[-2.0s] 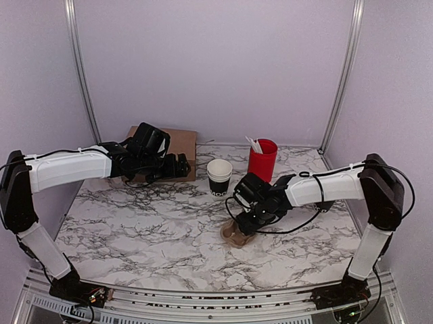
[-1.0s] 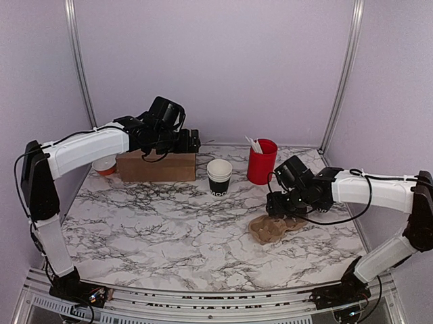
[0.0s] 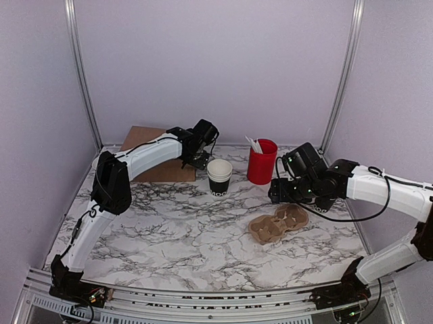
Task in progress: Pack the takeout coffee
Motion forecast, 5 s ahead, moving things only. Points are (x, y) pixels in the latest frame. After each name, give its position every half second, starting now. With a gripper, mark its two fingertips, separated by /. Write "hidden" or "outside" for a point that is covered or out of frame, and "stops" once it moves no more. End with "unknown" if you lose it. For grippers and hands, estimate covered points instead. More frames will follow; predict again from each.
brown paper bag: (159, 155) (155, 155) (154, 155) (154, 155) (152, 155) (150, 154) (148, 154) (158, 150) (163, 141) (166, 145) (170, 151)
robot's left gripper: (175, 152)/(197, 162) (178, 152)/(189, 158) (181, 145)/(182, 145) (179, 135)/(184, 137) (173, 151)/(192, 158) (172, 149)/(183, 155) (179, 150)/(179, 150) (177, 129)/(177, 129) (168, 118)/(168, 118) (159, 120)/(159, 120) (154, 128)/(154, 128)
robot's right gripper: (270, 193)/(291, 193) (270, 193)/(291, 193) (270, 193)/(291, 193) (268, 192)/(289, 192) (267, 194)/(288, 194) (266, 195)/(287, 195) (265, 194)/(286, 194) (265, 194)/(286, 194) (264, 187)/(284, 187) (262, 178)/(283, 176) (260, 164)/(281, 163)

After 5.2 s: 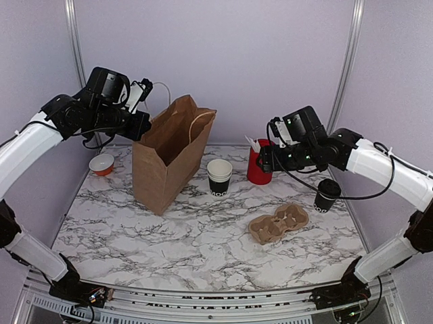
brown paper bag: (171, 153) (169, 168) (165, 167) (164, 165) (166, 163) (166, 163) (165, 163) (164, 164) (161, 171) (160, 180) (157, 173)
robot's left gripper: (149, 127)/(149, 127) (146, 140)/(152, 141) (145, 131)/(157, 133) (144, 124)/(155, 125) (134, 119)/(154, 121) (140, 111)/(156, 112) (151, 124)/(157, 125) (154, 120)/(154, 120) (158, 144)/(158, 144) (155, 149)/(156, 149) (146, 143)/(146, 143)
robot's right gripper: (257, 162)/(278, 161) (250, 169)/(271, 166) (250, 169)/(271, 166) (250, 170)/(271, 167) (250, 171)/(271, 168) (250, 171)/(271, 168) (252, 170)/(273, 167) (252, 171)/(273, 168) (253, 176)/(274, 172) (260, 188)/(281, 184) (263, 193)/(284, 188)

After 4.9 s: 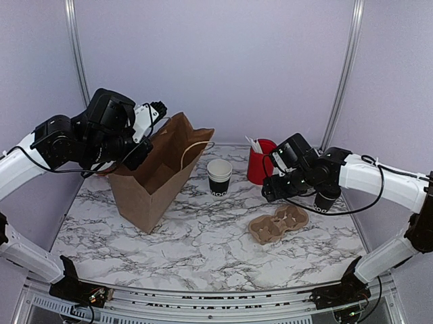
brown paper bag: (158, 173) (154, 175) (167, 194) (174, 196) (175, 198) (175, 197) (175, 197) (175, 197) (174, 195) (175, 194) (177, 190)
cardboard cup carrier: (278, 223) (278, 223) (278, 223) (278, 223) (275, 224) (270, 225) (267, 225) (267, 224) (268, 216) (264, 184) (249, 160)
robot's left gripper: (147, 142)/(147, 142) (145, 146)/(145, 146) (170, 169)/(170, 169) (173, 169)/(173, 169) (175, 171)/(175, 171) (174, 171)/(174, 171) (174, 171)/(174, 171) (174, 170)/(174, 171) (175, 170)/(175, 170) (178, 168)/(178, 168) (179, 163)/(179, 163)
robot's right gripper: (263, 193)/(284, 188) (264, 197)/(285, 192) (268, 203)/(288, 199) (268, 220)/(288, 214) (263, 230)/(282, 224) (260, 226)/(278, 219) (261, 230)/(275, 223) (263, 229)/(274, 223) (266, 219)/(276, 215) (267, 185)/(278, 181) (260, 157)/(270, 155)

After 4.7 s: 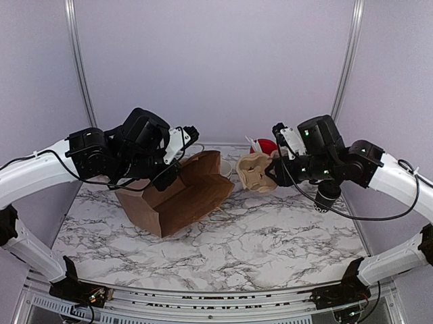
brown paper bag: (175, 193) (178, 189) (179, 186) (179, 185) (181, 185) (189, 175) (204, 184) (204, 203) (195, 207) (184, 195) (174, 183)
cardboard cup carrier: (262, 171) (243, 154) (213, 156) (198, 166) (193, 177) (196, 168) (211, 170) (212, 195) (195, 223) (184, 213) (175, 200)
robot's left gripper: (178, 166)/(178, 166) (178, 161)/(178, 161) (176, 158)/(176, 158) (176, 158)/(176, 158) (175, 156)/(175, 156) (178, 147)/(178, 147) (198, 148)/(198, 148) (194, 168)/(194, 168) (186, 169)/(186, 169) (172, 155)/(172, 155) (158, 149)/(158, 149)
robot's right gripper: (266, 172)/(277, 169) (249, 153)/(259, 150) (215, 158)/(223, 153) (199, 171)/(206, 165) (195, 179)/(201, 172) (198, 172)/(207, 166) (215, 163)/(225, 157) (216, 183)/(225, 175) (207, 180)/(217, 172) (210, 152)/(223, 145) (227, 123)/(244, 119)

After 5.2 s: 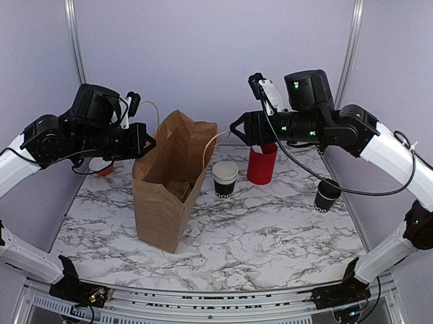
brown paper bag: (172, 180) (170, 187) (169, 190) (169, 190) (169, 190) (169, 190) (169, 190) (171, 190) (173, 190) (176, 190) (185, 190)
robot's left gripper: (154, 143)/(154, 143) (153, 154)/(161, 149) (123, 134)/(145, 123) (88, 117)/(112, 102) (109, 173)/(128, 158) (119, 202)/(139, 189) (122, 222)/(143, 213) (123, 229)/(146, 223) (128, 235)/(152, 232) (138, 242)/(164, 243) (145, 231)/(171, 230)
robot's right gripper: (232, 127)/(251, 124) (248, 135)/(266, 134) (250, 142)/(268, 141) (274, 153)/(292, 153) (307, 162)/(325, 165) (314, 168)/(333, 172) (314, 169)/(333, 173) (312, 166)/(331, 171) (311, 165)/(330, 170) (310, 167)/(329, 171) (309, 170)/(328, 174)

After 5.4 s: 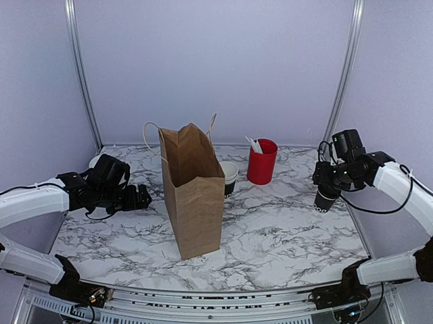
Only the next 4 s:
black lidded coffee cup: (327, 196) (327, 196) (327, 196) (326, 196) (326, 196) (326, 196) (326, 191) (325, 174) (325, 158)
robot's left gripper: (125, 204)/(150, 200) (107, 172)/(131, 166) (99, 172)/(121, 164) stops
robot's right gripper: (314, 177)/(333, 181) (325, 181)/(342, 187) (323, 182)/(340, 188) (323, 179)/(342, 185) (322, 181)/(341, 186) (321, 184)/(339, 188) (322, 183)/(338, 188) (323, 175)/(340, 179) (322, 143)/(339, 148)

